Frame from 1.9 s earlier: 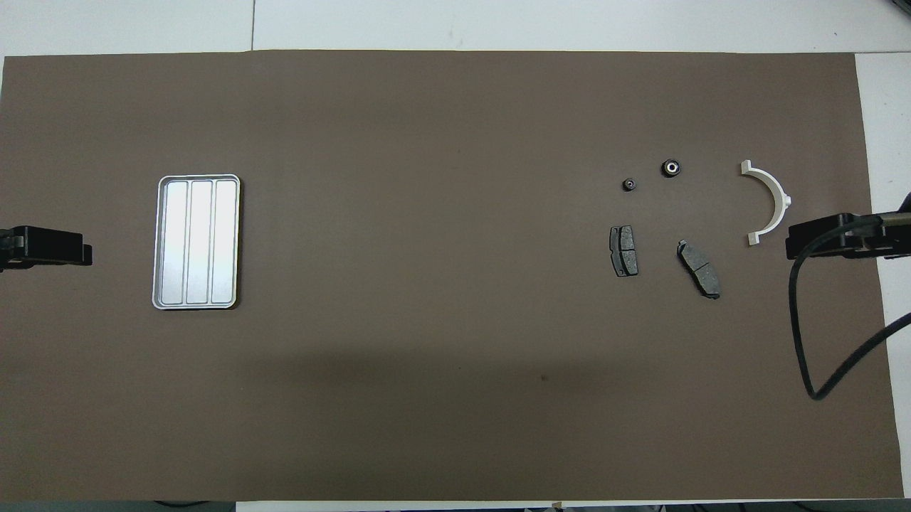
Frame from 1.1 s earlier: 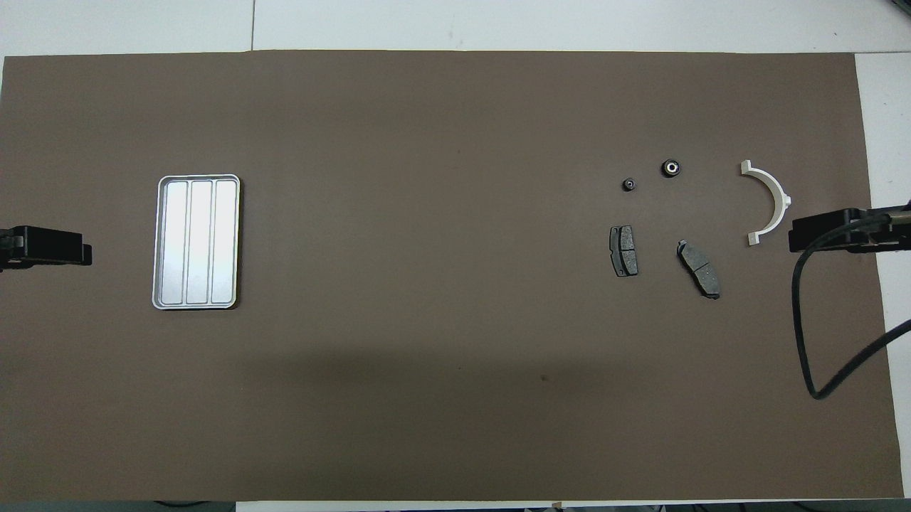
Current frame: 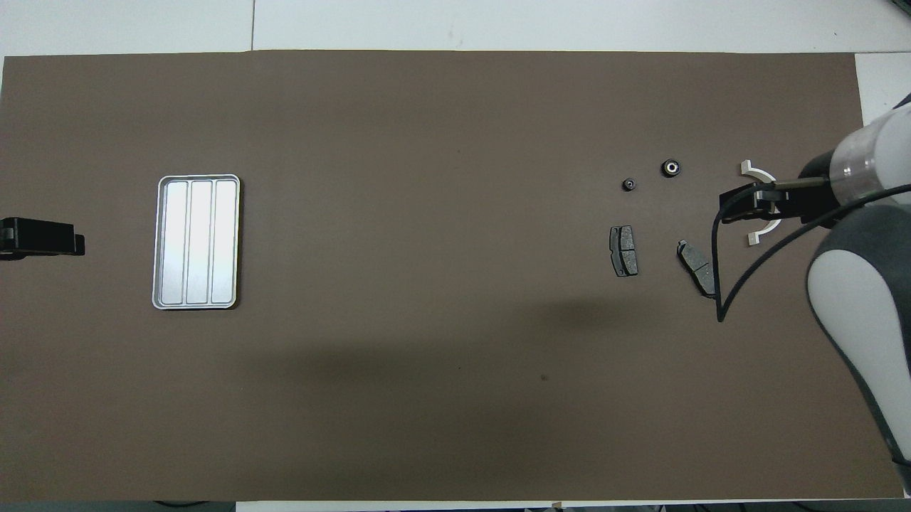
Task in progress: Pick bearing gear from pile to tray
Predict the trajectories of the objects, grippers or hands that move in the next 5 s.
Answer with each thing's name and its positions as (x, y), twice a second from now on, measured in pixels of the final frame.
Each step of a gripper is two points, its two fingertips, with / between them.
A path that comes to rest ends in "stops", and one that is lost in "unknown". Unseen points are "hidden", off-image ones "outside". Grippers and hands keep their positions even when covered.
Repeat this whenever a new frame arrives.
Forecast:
robot's left gripper: (83, 243)/outside (113, 248)/(32, 258) (123, 262)/(44, 269) (131, 259)/(52, 265) (189, 251)/(115, 259) (270, 237)/(203, 248) (327, 249)/(263, 260) (322, 247)/(259, 259) (262, 229)/(198, 239) (249, 226)/(185, 236) (252, 226)/(187, 236)
robot's right gripper: (772, 204)/(704, 204) (702, 193)/(648, 186) (665, 185)/(616, 179) (657, 185)/(613, 178) (643, 182)/(622, 177) (639, 180)/(627, 177) (643, 177)/(629, 174) (519, 213)/(505, 207) (443, 249)/(432, 241) (431, 257)/(421, 250) (434, 258)/(423, 250)

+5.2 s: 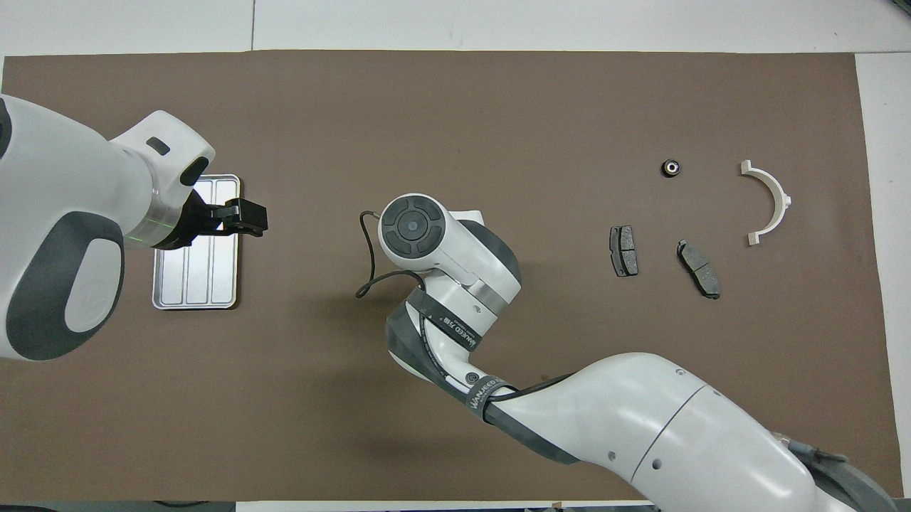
small black bearing gear: hidden (421, 260) hidden hidden hidden hidden hidden hidden hidden (183, 236) (200, 257)
robot's left gripper: (258, 227)/(194, 237) (312, 226)/(250, 242) (421, 254)/(368, 268) (444, 260)/(396, 275) (441, 252)/(393, 266) (440, 253)/(393, 266) (441, 255)/(398, 266) (427, 258)/(410, 263) (342, 229)/(329, 231) (178, 236)/(164, 236) (201, 252)/(188, 252)
robot's right gripper: (445, 262)/(422, 245) (569, 189)/(518, 166) (692, 158)/(638, 145) (705, 168)/(656, 157) (699, 170)/(651, 159) (694, 171)/(648, 161) (683, 169)/(659, 164) (685, 174)/(667, 171) (678, 175)/(656, 172) (526, 219)/(508, 208) (439, 265)/(425, 252)

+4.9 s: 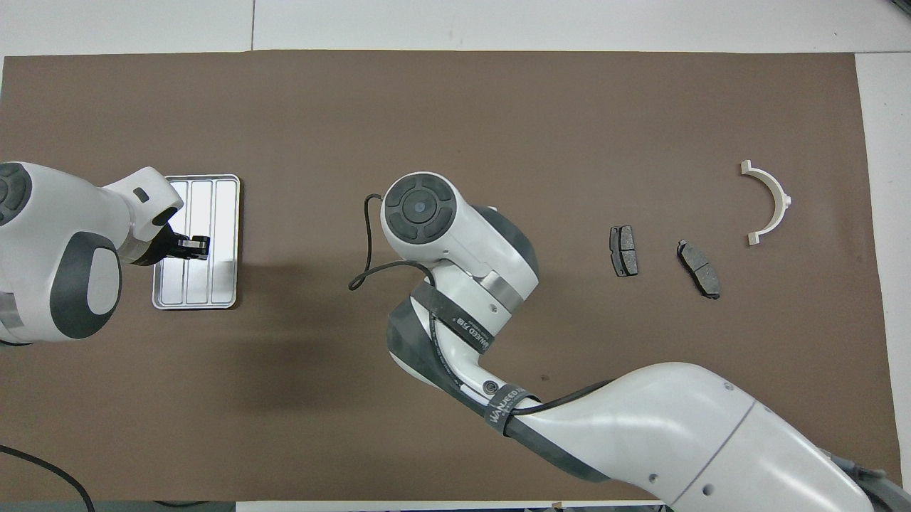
small black bearing gear: (201, 256) (197, 265) (199, 274) (199, 274) (199, 274) hidden (199, 274) stops
robot's left gripper: (203, 252)/(190, 251) (197, 259)/(185, 259) (206, 271)/(193, 271) (208, 274)/(195, 274) (256, 249)/(205, 253) (404, 268)/(350, 278) (431, 261)/(382, 271) (433, 252)/(384, 263) (442, 251)/(394, 261) (441, 253)/(401, 261) (409, 248)/(391, 252)
robot's right gripper: (443, 262)/(429, 249) (433, 267)/(420, 254) (446, 270)/(422, 247) (519, 208)/(480, 171) (584, 181)/(535, 155) (643, 161)/(588, 150) (729, 154)/(667, 156) (832, 196)/(753, 201) (862, 245)/(777, 250) (855, 249)/(771, 252) (852, 249)/(769, 253)

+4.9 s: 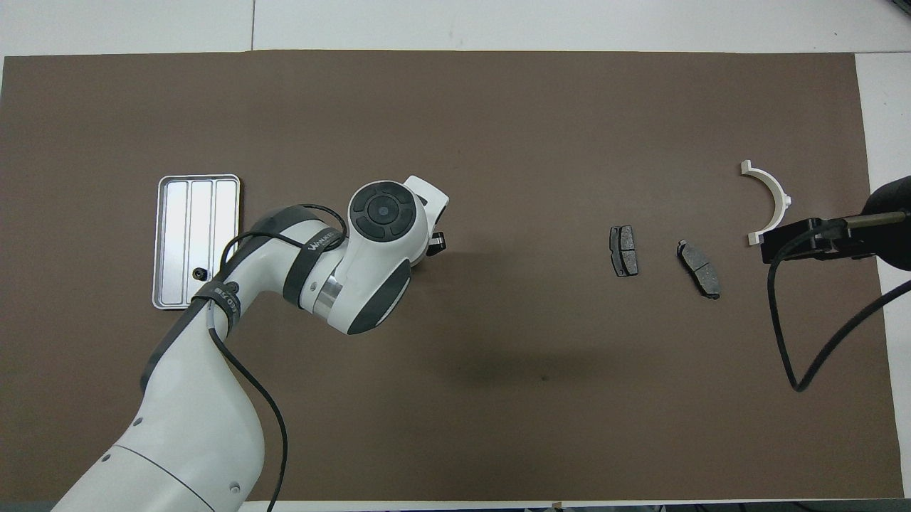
larger black bearing gear: hidden (198, 226) (165, 232) (189, 238) (196, 239) stops
robot's left gripper: (416, 252)/(398, 256) (255, 220)/(232, 221) (188, 232)/(168, 231) (203, 234)/(184, 232) (209, 234)/(191, 233) (212, 234)/(193, 233) (166, 218)/(109, 215) (33, 167)/outside (75, 240)/outside (81, 238)/outside (80, 238)/outside

